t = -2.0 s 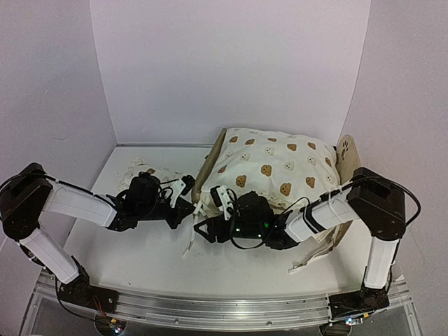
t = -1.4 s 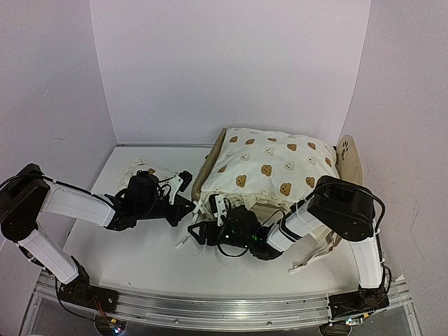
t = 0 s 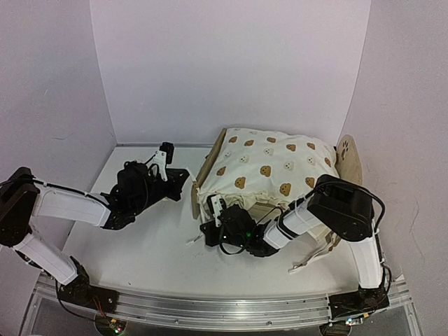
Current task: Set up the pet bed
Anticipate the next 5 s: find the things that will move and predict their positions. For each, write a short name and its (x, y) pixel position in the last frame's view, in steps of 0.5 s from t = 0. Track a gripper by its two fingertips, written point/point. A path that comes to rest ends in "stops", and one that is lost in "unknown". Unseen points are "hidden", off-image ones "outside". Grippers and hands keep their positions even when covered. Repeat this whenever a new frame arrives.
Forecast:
bear-print ruffled mattress cushion: (273, 176) (268, 176) (264, 178) (264, 178) (264, 178) (264, 178) (264, 178) (262, 178) (261, 180) stops
robot's left gripper: (187, 170)/(188, 170) (169, 174)/(169, 174) (163, 180)/(163, 180) (146, 223)/(153, 220) (160, 218)/(175, 214) (180, 217)/(195, 214) (190, 214)/(192, 214) (182, 208)/(182, 208) (173, 206)/(173, 206) (170, 204)/(170, 204) (155, 197)/(172, 199)
robot's right gripper: (202, 228)/(202, 228) (204, 225)/(205, 225) (207, 227)/(207, 227) (207, 230)/(208, 230) (199, 239)/(203, 237) (219, 235)/(241, 219) (281, 222)/(306, 204) (277, 223)/(291, 208) (280, 212)/(281, 211) (286, 216)/(287, 215) (295, 207)/(295, 207)

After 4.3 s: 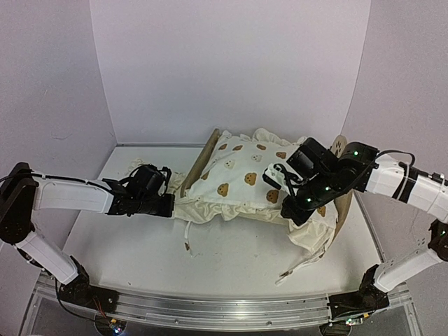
robot's left gripper: (170, 206)/(171, 206) (160, 204)/(169, 205) (197, 206)/(213, 215) (217, 208)/(237, 219) (228, 207)/(229, 207) (207, 215)/(220, 230) (177, 212)/(194, 217) (199, 193)/(214, 195) (189, 179)/(210, 186) (243, 183)/(258, 198) (241, 183)/(257, 193)
robot's right gripper: (284, 215)/(284, 215) (293, 212)/(297, 209) (283, 218)/(284, 218) (293, 214)/(304, 207) (253, 227)/(266, 211) (266, 230)/(271, 222) (274, 209)/(293, 198) (291, 197)/(308, 189) (282, 196)/(301, 186) (308, 208)/(329, 201) (291, 187)/(306, 182)

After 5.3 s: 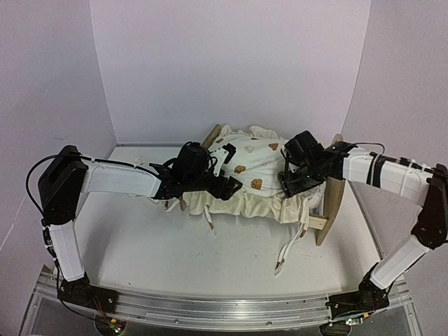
robot's left gripper: (224, 174)/(241, 186) (256, 182)/(269, 198) (275, 228)/(284, 243) (287, 223)/(295, 238) (287, 221)/(287, 222) (278, 209)/(279, 209) (276, 207)/(276, 207) (274, 204)/(274, 204) (272, 199)/(273, 200) (270, 194)/(270, 194) (269, 198)/(270, 198)
robot's right gripper: (284, 188)/(305, 180) (307, 225)/(324, 220) (290, 222)/(303, 222) (279, 202)/(289, 203) (279, 199)/(294, 199) (298, 233)/(315, 229) (292, 240)/(306, 238) (298, 215)/(299, 215) (309, 166)/(310, 166) (311, 153)/(311, 152) (318, 146)/(319, 144)

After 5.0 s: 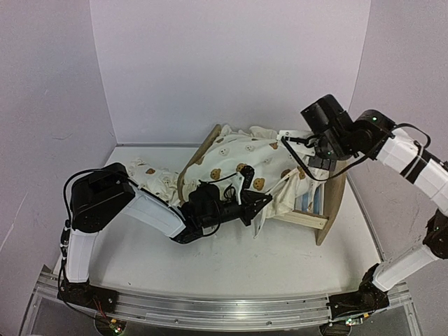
robot's left gripper: (270, 197)/(270, 197) (269, 198)/(269, 198) (268, 200)/(268, 201) (268, 200)/(268, 200) (274, 202)/(275, 202) (274, 210)/(274, 210) (275, 207)/(275, 208) (274, 206)/(274, 206) stops
robot's right gripper: (316, 149)/(316, 146) (325, 155)/(325, 155) (322, 176)/(322, 175) (322, 195)/(323, 194) (322, 196)/(328, 193) (319, 189)/(350, 185) (312, 214)/(333, 211) (305, 243)/(318, 243) (303, 235)/(314, 238) (308, 247)/(327, 250) (310, 238)/(315, 239)

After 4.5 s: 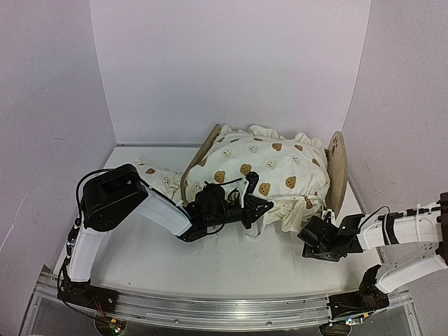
bear-print ruffled mattress cushion: (259, 176) (259, 175) (259, 174) (256, 176) (254, 176) (253, 176) (252, 173) (251, 168) stops
wooden pet bed frame: (267, 181) (267, 179) (266, 178) (264, 180) (262, 181) (261, 181) (261, 178) (259, 173) stops
robot's left gripper: (271, 204)/(271, 205) (271, 206)/(271, 206) (274, 211)/(274, 212) (307, 217)/(307, 217) (309, 230)/(309, 231) (276, 234)/(284, 251) (278, 198)/(283, 205) (263, 186)/(270, 195) (280, 218)/(285, 240) (286, 217)/(287, 218) (277, 219)/(277, 219)
robot's right gripper: (308, 247)/(327, 250) (310, 238)/(315, 239) (309, 250)/(310, 250) (318, 233)/(318, 233) (314, 221)/(314, 221) (305, 219)/(306, 218) (298, 217)/(298, 217) (282, 207)/(282, 207) (282, 219)/(282, 219) (281, 224)/(282, 223) (291, 249)/(307, 245)

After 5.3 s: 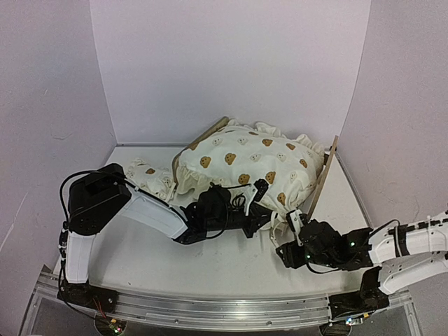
robot's left gripper: (275, 215)/(275, 215) (275, 215)/(275, 215) (275, 214)/(275, 214) (270, 224)/(271, 225) (272, 245)/(273, 250) (274, 225)/(280, 238) (277, 224)/(282, 232) (281, 226)/(281, 227) (283, 231)/(283, 232) (283, 233)/(284, 234) (282, 236)/(282, 237)
robot's right gripper: (277, 249)/(294, 243) (269, 238)/(287, 235) (275, 235)/(275, 235) (296, 249)/(296, 249) (296, 240)/(296, 240) (293, 236)/(293, 236) (292, 237)/(293, 237) (290, 231)/(290, 231) (286, 226)/(286, 226) (284, 225)/(284, 225) (279, 226)/(280, 225)

